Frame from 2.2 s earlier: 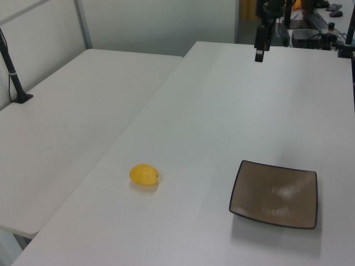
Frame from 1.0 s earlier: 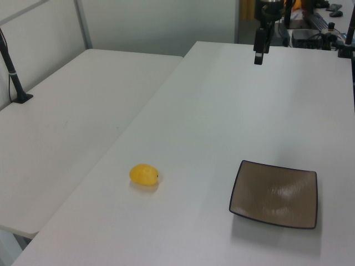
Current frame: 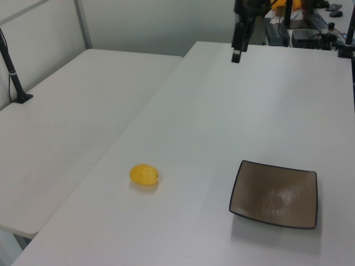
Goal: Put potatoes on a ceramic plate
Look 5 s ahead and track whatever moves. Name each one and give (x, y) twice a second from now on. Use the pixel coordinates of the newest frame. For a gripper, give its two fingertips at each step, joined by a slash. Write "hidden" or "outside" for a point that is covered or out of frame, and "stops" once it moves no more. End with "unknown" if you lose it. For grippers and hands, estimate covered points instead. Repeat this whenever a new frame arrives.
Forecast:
yellow potato: (144, 175) (144, 175) (144, 175) (144, 175) (144, 175) (144, 175) (144, 175) (144, 174) (144, 174) (144, 164) (152, 140)
gripper: (242, 53)/(235, 63) (209, 81)/(198, 93) (180, 105)/(167, 119) (162, 127)/(148, 141) (153, 144)/(140, 160) (149, 154)/(137, 170) (149, 162)/(137, 179) (149, 164)/(138, 180) (146, 168)/(138, 179) (144, 163)/(136, 175) (151, 134)/(142, 145)

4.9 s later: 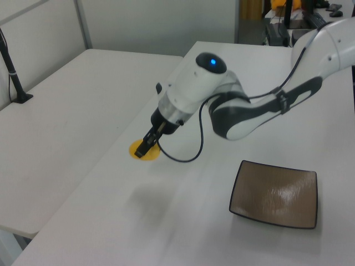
yellow potato: (144, 150) (171, 116) (224, 85) (258, 113) (277, 157) (277, 182) (279, 190) (277, 195) stops
gripper: (147, 145)/(138, 156) (173, 110)/(163, 119) (225, 78)/(215, 87) (259, 106)/(252, 116) (276, 154)/(273, 167) (276, 178)/(274, 191) (277, 184)/(275, 198) (270, 161)/(266, 180) (271, 82)/(259, 97) (279, 35)/(263, 44) (274, 35)/(267, 44)

